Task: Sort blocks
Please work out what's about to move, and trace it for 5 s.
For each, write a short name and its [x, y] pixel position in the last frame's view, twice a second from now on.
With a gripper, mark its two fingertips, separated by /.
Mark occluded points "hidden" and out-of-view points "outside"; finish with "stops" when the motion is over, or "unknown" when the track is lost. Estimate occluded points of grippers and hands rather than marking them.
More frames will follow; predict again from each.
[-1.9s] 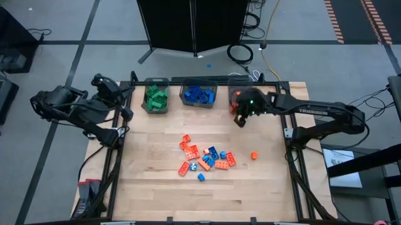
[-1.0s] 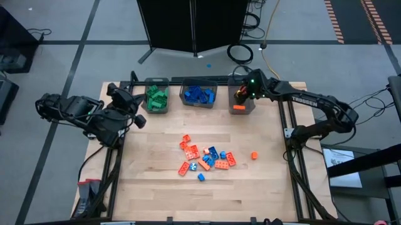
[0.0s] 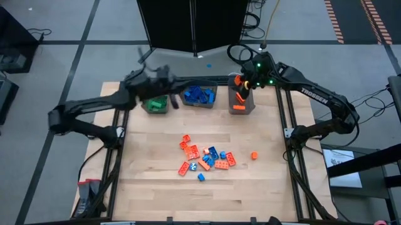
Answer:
orange long brick: [238, 81] [239, 80] [236, 82] [235, 83] [235, 83] [235, 82] [238, 83] [238, 84] [237, 85] [237, 86] [240, 90]
robot's left gripper: [191, 81]/[191, 81] [218, 84]/[218, 84] [227, 80]/[227, 80] [229, 82]/[229, 82] [230, 80]/[230, 80] [233, 83]/[233, 83] [234, 82]/[234, 82] stops

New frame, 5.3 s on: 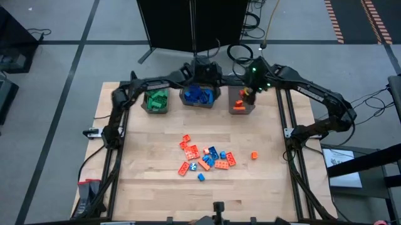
small orange brick: [254, 155] [254, 155] hidden hidden hidden hidden hidden hidden [234, 96] stops
robot's left gripper: [230, 82]/[230, 82] [198, 85]/[198, 85] [164, 90]/[164, 90] [155, 96]/[155, 96] [156, 97]/[156, 97] [156, 96]/[156, 96] [154, 97]/[154, 97] [142, 95]/[142, 95] [137, 94]/[137, 94] stops
robot's right gripper: [241, 95]/[247, 85] [257, 128]/[262, 119] [250, 154]/[253, 143] [253, 161]/[254, 149] [253, 163]/[255, 152] [252, 160]/[253, 156] [235, 139]/[237, 135] [237, 94]/[241, 91] [235, 100]/[242, 95] [220, 110]/[223, 101] [227, 146]/[233, 140]

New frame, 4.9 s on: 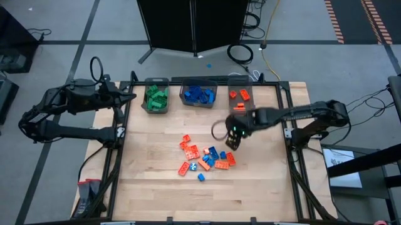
orange long brick: [231, 159] [231, 159] [231, 159] [232, 159] [234, 159] hidden hidden [235, 93] [236, 94] [238, 98] [237, 98]
robot's right gripper: [229, 140]/[234, 132] [227, 149]/[235, 145] [232, 160]/[240, 156] [226, 157]/[234, 153] [230, 161]/[236, 156] [232, 158]/[236, 155] [226, 123]/[230, 120] [239, 87]/[243, 85] [239, 93]/[243, 90] [236, 92]/[243, 87] [219, 131]/[221, 123]

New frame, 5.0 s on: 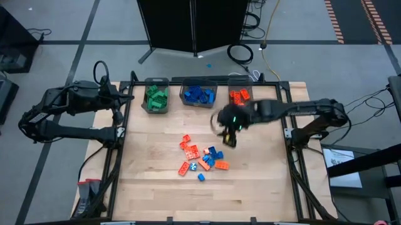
orange long brick: [222, 165] hidden hidden hidden hidden [227, 133] [238, 103] [243, 91] [242, 100] stops
robot's right gripper: [218, 133]/[220, 125] [215, 161]/[216, 153] [218, 172]/[219, 163] [224, 170]/[225, 160] [222, 168]/[223, 161] [220, 164]/[221, 159] [235, 97]/[239, 93] [241, 96]/[245, 93] [239, 104]/[245, 100] [207, 99]/[213, 89] [185, 125]/[185, 113]

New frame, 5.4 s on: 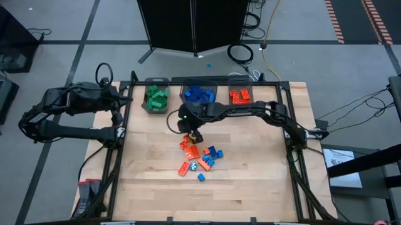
small orange brick: [186, 138] hidden hidden hidden hidden hidden hidden [233, 106] stops
small orange brick: [183, 145] [177, 146] [161, 154] [157, 156] stops
robot's right gripper: [185, 136]/[182, 125] [187, 142]/[183, 131] [188, 141]/[186, 136] [190, 117]/[189, 113] [229, 91]/[231, 87] [237, 103]/[239, 100] [223, 93]/[229, 83] [173, 120]/[172, 106] [148, 146]/[146, 133] [150, 159]/[148, 147] [156, 163]/[154, 152]

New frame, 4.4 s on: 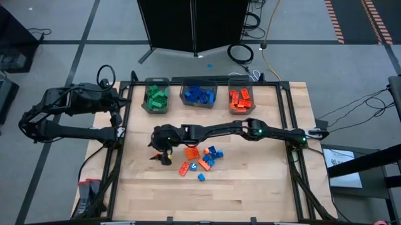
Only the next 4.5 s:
small orange brick: [157, 156] [157, 156] [157, 156] [157, 154] [168, 92] hidden [254, 74] [248, 83] [241, 93] [238, 95]
robot's right gripper: [149, 158]/[147, 146] [155, 162]/[152, 151] [158, 163]/[157, 154] [156, 156]/[155, 151] [166, 96]/[167, 90] [214, 78]/[215, 73] [250, 76]/[253, 72] [241, 91]/[245, 90] [238, 97]/[242, 96] [230, 86]/[240, 82]

